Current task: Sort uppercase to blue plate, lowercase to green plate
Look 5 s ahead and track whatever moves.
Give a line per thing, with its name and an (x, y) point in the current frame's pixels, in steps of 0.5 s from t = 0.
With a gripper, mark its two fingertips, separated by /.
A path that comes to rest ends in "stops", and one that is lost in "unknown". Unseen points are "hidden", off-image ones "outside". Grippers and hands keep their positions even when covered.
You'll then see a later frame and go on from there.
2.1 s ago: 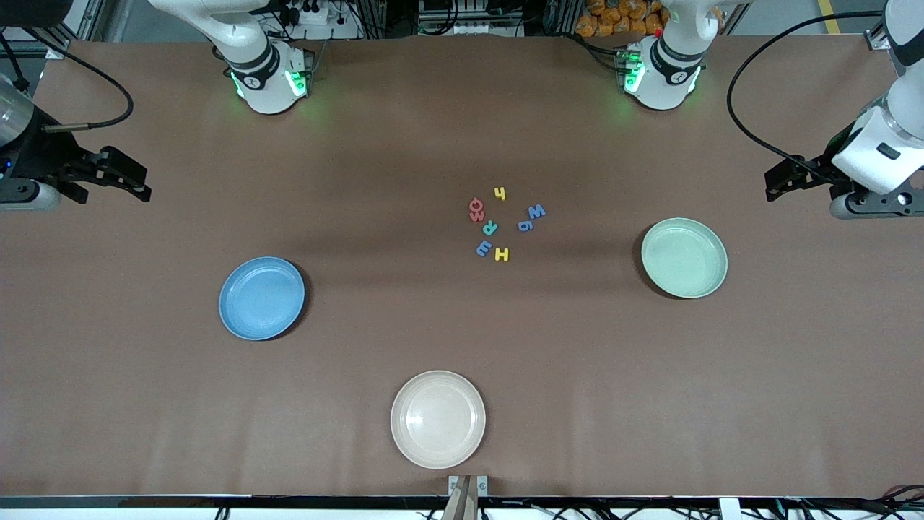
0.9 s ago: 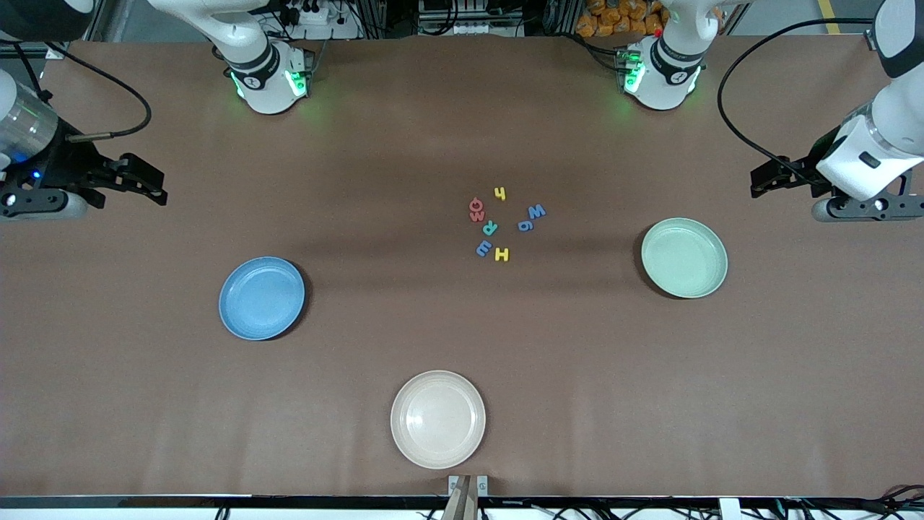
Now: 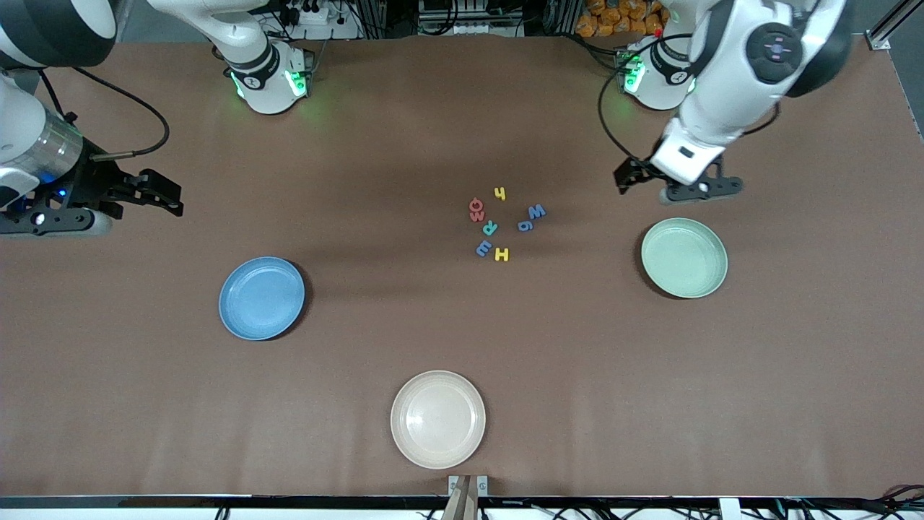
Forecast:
robot's left gripper: (621, 191)/(664, 186) (546, 177)/(586, 172) (513, 170)/(550, 168) (505, 171)/(541, 169) (510, 180)/(547, 178) (511, 182)/(548, 180) (529, 197)/(567, 197) (526, 194)/(564, 197) (492, 163)/(527, 175) (490, 164)/(525, 177) (490, 180)/(519, 188)
robot's right gripper: (124, 213)/(179, 211) (131, 215)/(185, 213) (135, 224)/(188, 222) (137, 226)/(190, 224) (139, 230)/(191, 228) stops

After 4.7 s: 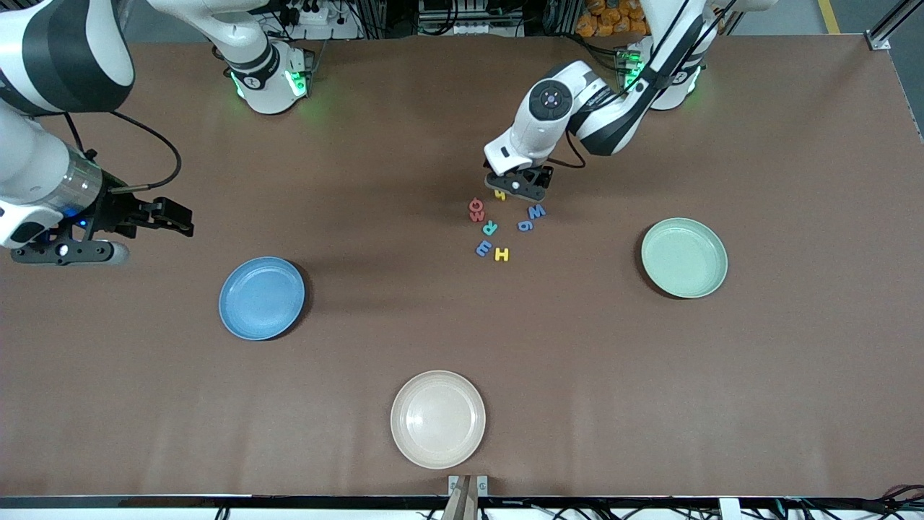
yellow lowercase h: (500, 194) (500, 194) hidden hidden hidden hidden hidden hidden hidden hidden (662, 254)
robot's left gripper: (494, 175)/(529, 186) (482, 177)/(508, 182) (488, 186)/(508, 188) (490, 190)/(506, 191) (491, 191)/(507, 191) (494, 192)/(504, 192) (495, 198)/(505, 198) (548, 214)/(558, 214) (647, 239)/(658, 242) (663, 243)/(674, 245) (665, 246)/(676, 248)
robot's right gripper: (137, 232)/(190, 231) (133, 235)/(185, 234) (133, 235)/(185, 234) (133, 235)/(185, 234) (133, 235)/(185, 234) (141, 237)/(193, 237) (200, 234)/(251, 235) (274, 228)/(321, 229) (372, 208)/(416, 209) (431, 196)/(470, 198) (458, 192)/(491, 192)

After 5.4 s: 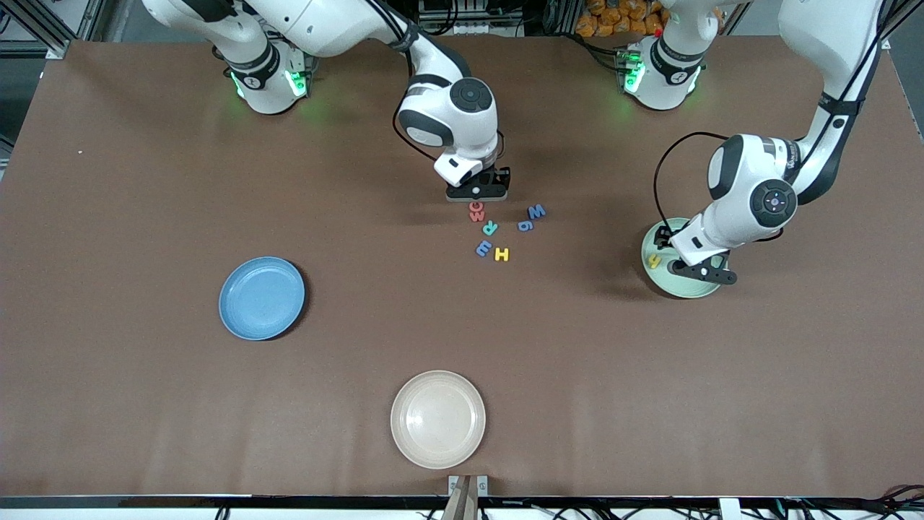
robot's left gripper: (660, 247)/(686, 252) (659, 252)/(694, 259) (660, 248)/(698, 255) (666, 251)/(705, 257) (669, 255)/(708, 261) (671, 257)/(709, 261) (630, 249)/(667, 251) (582, 237)/(616, 240) (547, 221)/(579, 230) (537, 219)/(563, 232) (530, 220)/(552, 237)
robot's right gripper: (464, 196)/(493, 196) (459, 198)/(485, 196) (459, 200)/(483, 199) (458, 207)/(481, 207) (462, 209)/(478, 209) (467, 211)/(481, 211) (450, 214)/(465, 215) (350, 260)/(366, 261) (257, 289)/(274, 289) (248, 291)/(263, 292) (232, 293)/(269, 297)

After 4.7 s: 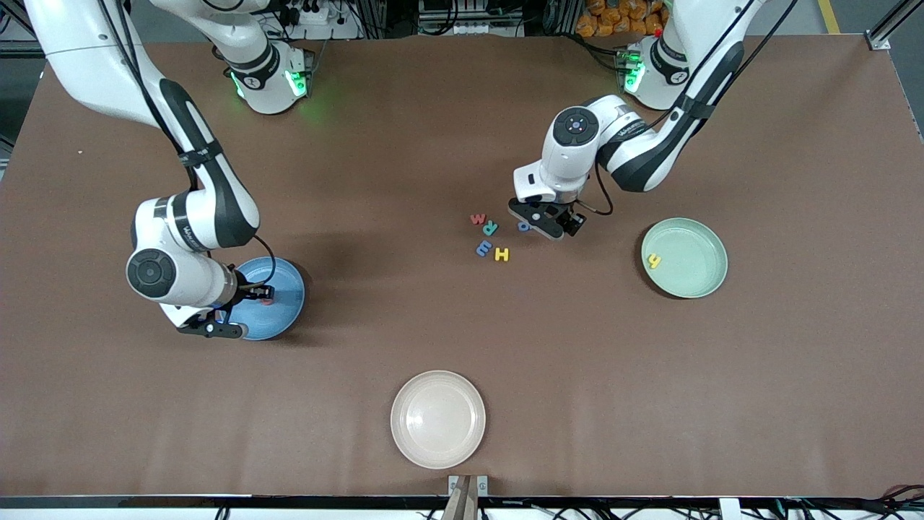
robot's left gripper: (536, 218)/(560, 234) (521, 221)/(542, 239) (513, 220)/(531, 238) (514, 219)/(529, 237) (519, 216)/(533, 234) (520, 217)/(532, 232) (520, 218)/(531, 233) (519, 220)/(529, 234) (519, 221)/(527, 232) (520, 222)/(525, 230) (533, 236)/(539, 243)
robot's right gripper: (244, 292)/(265, 294) (223, 298)/(263, 302) (203, 290)/(249, 292) (178, 273)/(228, 273) (163, 260)/(216, 258) (194, 257)/(245, 252) (232, 256)/(276, 252) (256, 260)/(293, 256) (250, 261)/(298, 255) (243, 264)/(292, 259) (245, 266)/(293, 261)

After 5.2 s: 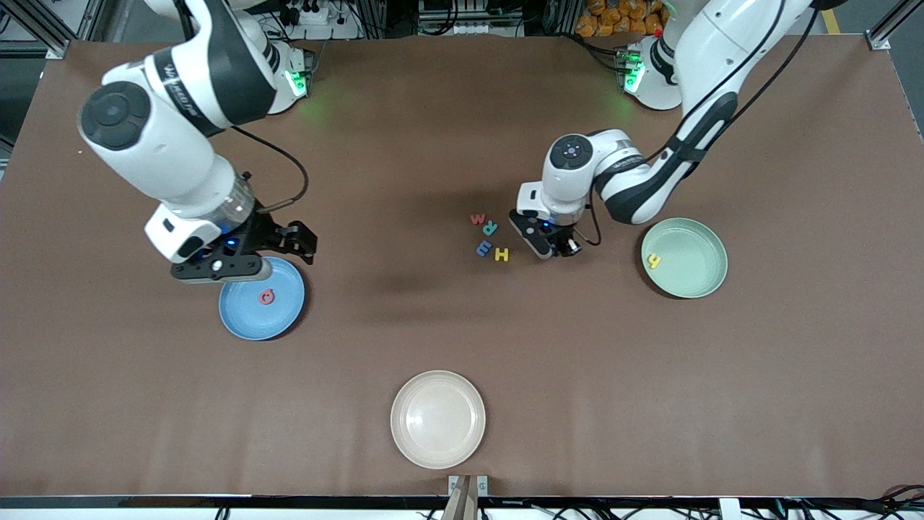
robot's left gripper: (549, 245)/(555, 253) (635, 267)/(643, 275) (691, 262)/(700, 270) (681, 258)/(696, 271) (696, 270)/(717, 285) (687, 266)/(713, 285) (680, 267)/(703, 282) (678, 267)/(701, 281) (678, 267)/(700, 281) (672, 261)/(694, 272) (668, 256)/(688, 266)
robot's right gripper: (259, 263)/(307, 260) (336, 257)/(382, 260) (399, 255)/(442, 260) (453, 252)/(494, 253) (472, 262)/(510, 259) (482, 260)/(516, 254) (487, 261)/(517, 256) (485, 262)/(514, 258) (488, 263)/(513, 259) (493, 261)/(508, 259) (494, 258)/(507, 257)

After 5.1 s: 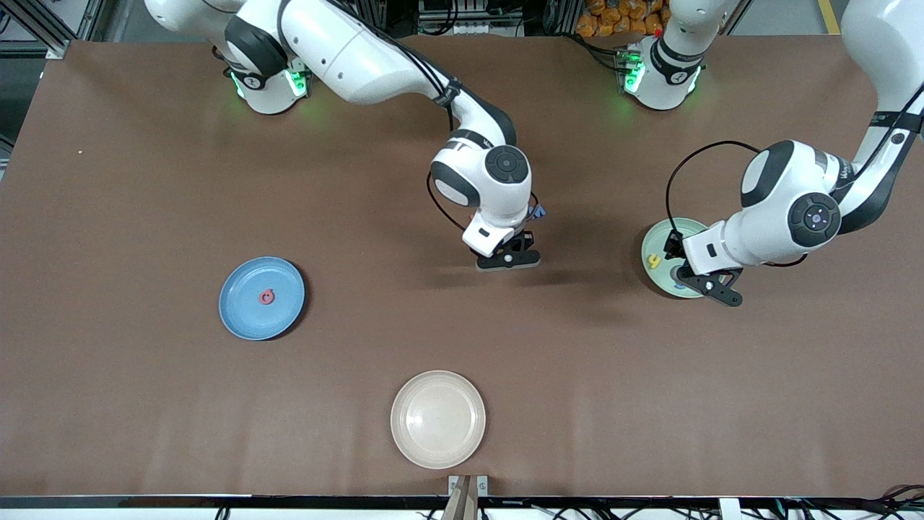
robot's left gripper: (668, 256)/(685, 264) (641, 245)/(656, 251) (595, 236)/(608, 242) (530, 227)/(544, 233) (499, 228)/(514, 234) (482, 236)/(499, 244) (470, 237)/(488, 247) (477, 244)/(494, 254) stops
robot's right gripper: (492, 261)/(506, 259) (442, 282)/(458, 283) (320, 284)/(336, 285) (257, 281)/(272, 282) (225, 284)/(256, 283) (146, 283)/(194, 280) (90, 248)/(145, 246) (85, 229)/(142, 224) (88, 229)/(146, 224) (86, 227)/(145, 223) (91, 221)/(149, 218)

